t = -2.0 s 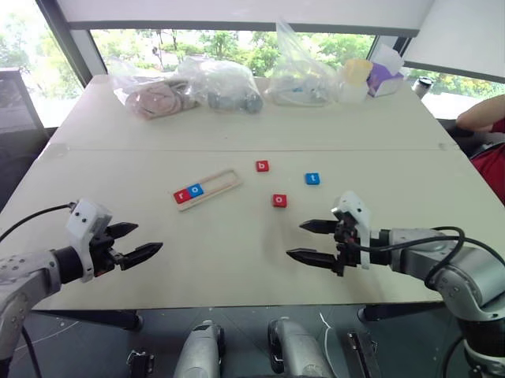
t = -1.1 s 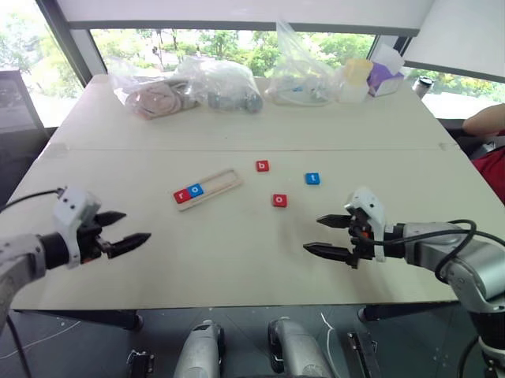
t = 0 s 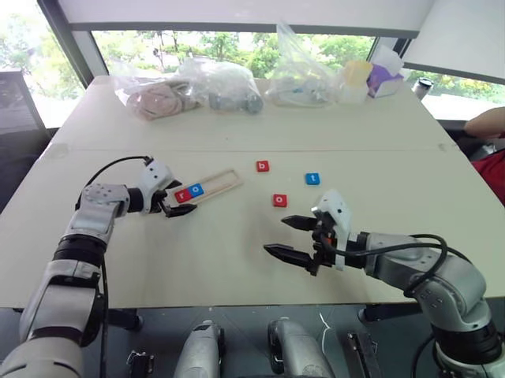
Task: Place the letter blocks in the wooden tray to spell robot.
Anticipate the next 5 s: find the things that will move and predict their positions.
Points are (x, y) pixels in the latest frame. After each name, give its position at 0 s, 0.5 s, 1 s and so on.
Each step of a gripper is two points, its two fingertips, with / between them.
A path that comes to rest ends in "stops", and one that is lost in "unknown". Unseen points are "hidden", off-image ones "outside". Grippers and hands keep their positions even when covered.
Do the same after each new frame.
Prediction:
wooden tray: (208, 190) (215, 199) (242, 229) (234, 221) (227, 220) (220, 219) stops
red letter r block: (181, 196) (189, 202) (214, 222) (207, 216) (201, 213) (195, 209) stops
blue letter o block: (195, 191) (203, 198) (229, 224) (222, 217) (216, 214) (210, 212) stops
red letter b block: (262, 166) (263, 166) (265, 167) (261, 167) (257, 166) (254, 165) (269, 171) (290, 178) (320, 209) (320, 213) (319, 217)
red letter o block: (279, 201) (280, 201) (282, 201) (278, 201) (276, 200) (273, 199) (272, 199) (273, 199) (267, 198) (269, 199) (271, 200)
blue letter t block: (312, 179) (312, 179) (314, 179) (310, 178) (307, 177) (305, 176) (304, 176) (305, 176) (299, 175) (301, 176) (303, 176)
left gripper: (182, 184)/(198, 206) (193, 192)/(202, 214) (222, 212)/(218, 239) (210, 206)/(209, 232) (184, 202)/(188, 227) (157, 198)/(166, 222) (166, 191)/(178, 218) (187, 191)/(199, 221) (209, 185)/(221, 219) (206, 197)/(214, 233) (203, 208)/(207, 246)
right gripper: (280, 220)/(263, 246) (286, 218)/(268, 242) (308, 213)/(289, 236) (305, 212)/(283, 232) (283, 188)/(259, 201) (260, 164)/(235, 171) (276, 170)/(254, 178) (297, 179)/(279, 186) (328, 209)/(312, 217) (331, 206)/(313, 221) (335, 203)/(314, 225)

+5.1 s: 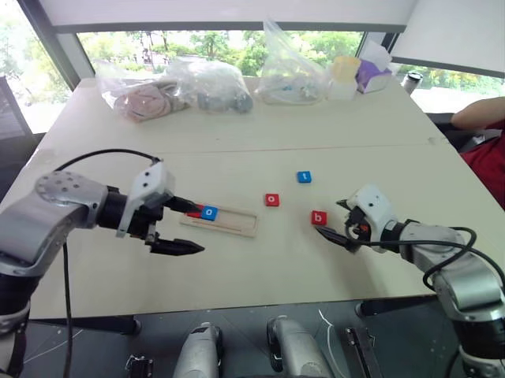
red letter b block: (319, 217) (291, 218) (257, 218) (228, 218) (228, 212) (221, 214) (217, 212) (219, 206) stops
left gripper: (202, 210)/(205, 249) (181, 210)/(188, 246) (148, 203)/(159, 236) (129, 200)/(142, 230) (138, 208)/(152, 238) (138, 207)/(153, 236) (140, 207)/(155, 234) (147, 202)/(162, 230) (172, 189)/(186, 219) stops
right gripper: (335, 202)/(314, 226) (301, 209)/(288, 230) (264, 210)/(255, 228) (235, 211)/(227, 226) (235, 207)/(226, 220) (228, 208)/(218, 222) (224, 202)/(213, 217) (238, 185)/(218, 204) (284, 185)/(258, 196) (274, 194)/(259, 196) (285, 196)/(271, 198)

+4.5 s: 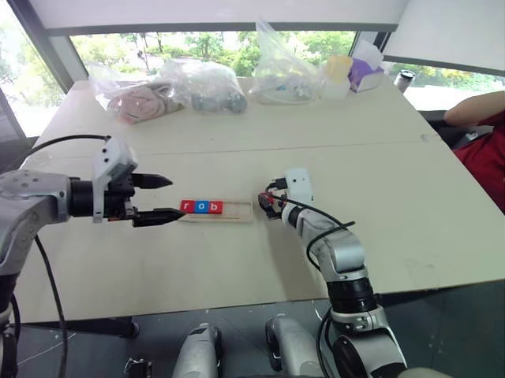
red letter o block: (266, 198) (279, 198) (290, 205) (296, 233) (312, 232) (313, 232) (306, 227) (279, 212) stops
left gripper: (173, 183)/(186, 213) (171, 186)/(184, 216) (171, 189)/(184, 219) (174, 191)/(185, 221) (174, 191)/(185, 221) (176, 192)/(187, 222) (177, 194)/(187, 224) (178, 196)/(189, 226) (181, 195)/(189, 226) (189, 200)/(190, 236) (185, 203)/(191, 239)
right gripper: (274, 194)/(259, 196) (285, 196)/(271, 198) (289, 203)/(277, 205) (275, 223)/(266, 227) (318, 222)/(294, 236) (313, 222)/(295, 236) (311, 222)/(297, 234) (287, 209)/(271, 215) (293, 203)/(271, 219) (299, 194)/(289, 224) (282, 194)/(286, 225)

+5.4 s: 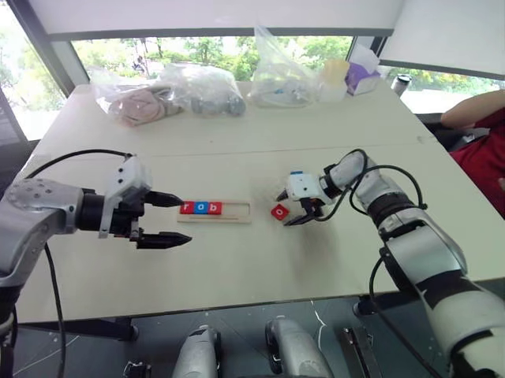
red letter r block: (187, 207) (187, 207) (189, 206) (187, 206) (188, 202) (191, 199) stops
red letter o block: (279, 212) (273, 209) (239, 198) (235, 203) (232, 209) stops
left gripper: (185, 203)/(193, 239) (181, 203)/(192, 237) (141, 179)/(154, 209) (151, 185)/(162, 215) (157, 188)/(168, 219) (160, 187)/(171, 217) (163, 188)/(174, 217) (166, 189)/(177, 218) (168, 191)/(179, 219) (171, 187)/(181, 217) (171, 180)/(182, 209)
right gripper: (275, 200)/(283, 225) (275, 203)/(275, 217) (245, 192)/(238, 206) (241, 197)/(235, 211) (238, 192)/(230, 212) (239, 150)/(222, 179) (244, 156)/(227, 185) (248, 162)/(232, 190) (259, 171)/(242, 197) (257, 209)/(243, 220) (271, 198)/(254, 208)

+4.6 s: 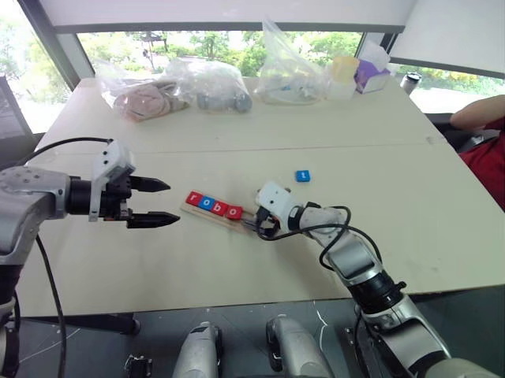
red letter o block: (234, 212) (231, 212) (228, 212) (225, 212) (224, 213) (224, 213) (225, 212) stops
blue letter t block: (302, 176) (302, 175) (302, 175) (301, 175) hidden hidden hidden hidden (313, 214) (278, 215) (243, 216)
left gripper: (171, 187)/(181, 217) (172, 178)/(182, 207) (172, 168)/(184, 197) (171, 162)/(184, 191) (187, 180)/(198, 212) (202, 189)/(208, 223) (204, 195)/(209, 229) (207, 202)/(210, 238) (208, 207)/(210, 244) (189, 206)/(194, 240) (170, 205)/(178, 236)
right gripper: (256, 209)/(241, 220) (274, 195)/(257, 204) (293, 180)/(274, 188) (307, 169)/(289, 175) (311, 187)/(300, 190) (314, 200)/(299, 202) (314, 203)/(299, 208) (316, 204)/(305, 217) (316, 208)/(310, 222) (283, 209)/(275, 223) (250, 209)/(241, 224)

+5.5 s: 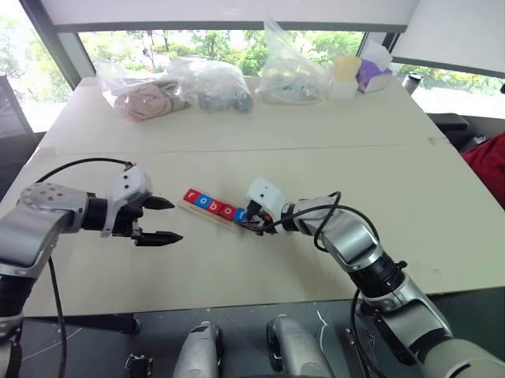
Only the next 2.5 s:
right gripper: (248, 209)/(238, 223) (247, 206)/(234, 220) (249, 200)/(231, 216) (251, 181)/(232, 201) (257, 176)/(238, 194) (267, 161)/(246, 180)

